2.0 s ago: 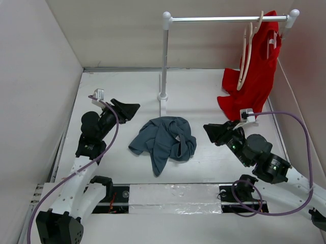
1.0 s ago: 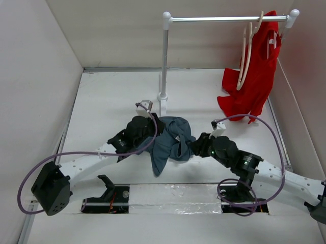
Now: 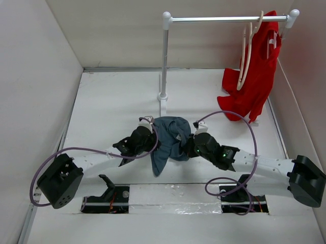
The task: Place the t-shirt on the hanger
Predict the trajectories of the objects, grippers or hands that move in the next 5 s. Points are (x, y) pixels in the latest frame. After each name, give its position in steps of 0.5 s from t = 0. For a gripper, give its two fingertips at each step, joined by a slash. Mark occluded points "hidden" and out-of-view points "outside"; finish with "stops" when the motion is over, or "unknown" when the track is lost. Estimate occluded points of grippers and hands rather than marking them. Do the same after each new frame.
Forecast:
blue-grey t-shirt: (164, 141) (164, 133) (163, 125) (157, 133) (154, 154) (153, 151) stops
robot's left gripper: (158, 143)/(160, 143) (159, 135)/(161, 135) (146, 99)/(147, 98) (126, 56)/(128, 55) (160, 119)/(161, 119) (157, 103)/(168, 102) (169, 130)/(172, 131) (171, 132)/(178, 134) (173, 130)/(176, 132) stops
robot's right gripper: (182, 148)/(182, 148) (187, 139)/(187, 139) (183, 117)/(183, 117) (182, 128)/(182, 128) (190, 155)/(190, 155) (185, 145)/(185, 145) (193, 130)/(193, 130) (202, 132)/(202, 132) (199, 139)/(199, 139) stops

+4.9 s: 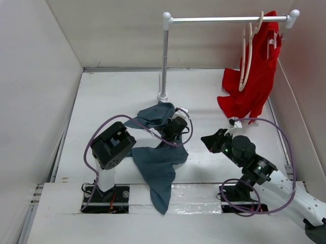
robot's left gripper: (175, 130)/(176, 130) (168, 131)/(172, 132) (168, 133)/(173, 135) (171, 131)/(173, 132) (172, 131)/(176, 132) (174, 130)/(177, 131) (176, 130)/(178, 130) (178, 127)/(180, 127) (176, 128)/(178, 129) stops
robot's right gripper: (201, 137)/(201, 137) (199, 138)/(199, 138) (198, 138)/(198, 138) (198, 138)/(198, 138) (194, 141)/(194, 141) (192, 142)/(193, 142) (192, 142)/(193, 142) (189, 146)/(189, 146) (180, 144)/(186, 144) (184, 143)/(184, 143) (185, 145)/(185, 145)

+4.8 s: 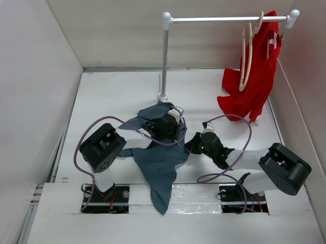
beige hanger: (248, 51) (248, 51) (248, 51) (248, 51) (248, 51) (248, 51) (248, 51) (250, 48) (245, 53) (203, 97) (199, 123)
robot's left gripper: (176, 130)/(179, 132) (175, 129)/(177, 130) (177, 126)/(178, 127) (178, 124)/(179, 125) (178, 117)/(179, 117) (177, 119)/(178, 119) (177, 119)/(178, 120) (177, 121)/(178, 121) (176, 113)/(178, 113) (164, 101)/(165, 101) (163, 100)/(165, 100)
robot's right gripper: (185, 144)/(185, 144) (185, 145)/(185, 145) (185, 145)/(185, 145) (192, 121)/(192, 121) (239, 56)/(246, 59) (254, 48)/(266, 52) (249, 56)/(256, 58) (249, 57)/(250, 57) (247, 59)/(247, 59) (210, 103)/(210, 103) (202, 140)/(203, 140)

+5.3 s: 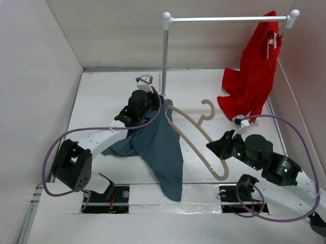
blue-grey t-shirt: (154, 144) (154, 143) (151, 137) (149, 129) (146, 120) (146, 117) stops
beige hanger: (199, 136) (193, 132) (182, 121) (161, 104) (150, 92) (155, 89) (157, 92) (157, 91) (154, 90) (152, 91) (149, 92)
robot's left gripper: (161, 97)/(163, 97) (162, 96)/(164, 96) (154, 93)/(156, 93) (157, 95)/(159, 95) (155, 98)/(156, 98) (149, 94)/(155, 95) (144, 73)/(155, 68) (150, 74)/(160, 69) (152, 78)/(160, 73) (153, 76)/(156, 74) (151, 82)/(154, 81)
robot's right gripper: (206, 144)/(206, 144) (203, 143)/(203, 143) (191, 127)/(191, 127) (166, 113)/(166, 113) (158, 101)/(158, 101) (165, 101)/(165, 101) (168, 105)/(169, 105) (167, 106)/(168, 106) (163, 102)/(164, 102) (160, 104)/(160, 104) (155, 109)/(159, 106)

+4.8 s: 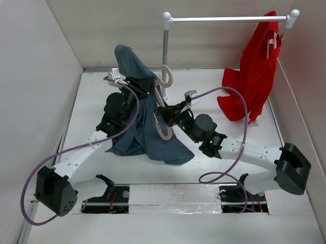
blue-grey t-shirt: (144, 116) (145, 117) (146, 118) (145, 118) (143, 118) (143, 122) (146, 133) (147, 140) stops
beige hanger: (149, 91) (148, 94) (148, 95) (147, 96) (145, 94) (147, 95) (147, 111) (147, 125) (148, 128) stops
robot's left gripper: (150, 78)/(154, 76) (150, 85)/(153, 84) (151, 87)/(153, 87) (150, 89)/(152, 88) (144, 83)/(146, 82) (145, 82)/(148, 81) (147, 101)/(149, 100) (147, 115)/(148, 114) (149, 119)/(150, 118) stops
robot's right gripper: (158, 107)/(158, 106) (165, 111)/(165, 111) (167, 129)/(173, 125) (159, 125)/(159, 125) (156, 148)/(156, 148) (159, 155)/(159, 155) (145, 146)/(145, 146) (148, 157)/(155, 152) (151, 146)/(151, 146) (148, 145)/(149, 144) (153, 145)/(155, 144)

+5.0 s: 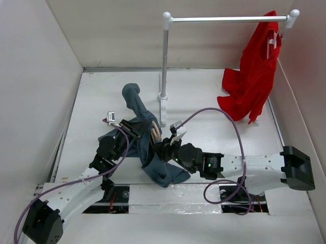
beige hanger: (147, 129) (147, 129) (147, 130) (148, 130) (150, 131) (152, 133) stops
robot's left gripper: (149, 121)/(150, 120) (149, 122)/(150, 121) (149, 123)/(150, 122) (150, 123)/(151, 122) (152, 125)/(154, 125) (155, 128)/(156, 127) (156, 127)/(157, 127) (155, 128)/(156, 127) (155, 128)/(156, 127) (154, 128)/(155, 127) (153, 126)/(154, 125)
robot's right gripper: (152, 145)/(155, 144) (154, 143)/(156, 141) (155, 143)/(158, 142) (157, 141)/(157, 141) (165, 128)/(165, 128) (163, 117)/(163, 117) (161, 121)/(163, 120) (171, 129)/(174, 128) (170, 148)/(170, 148) (160, 160)/(167, 155) (159, 153)/(159, 153)

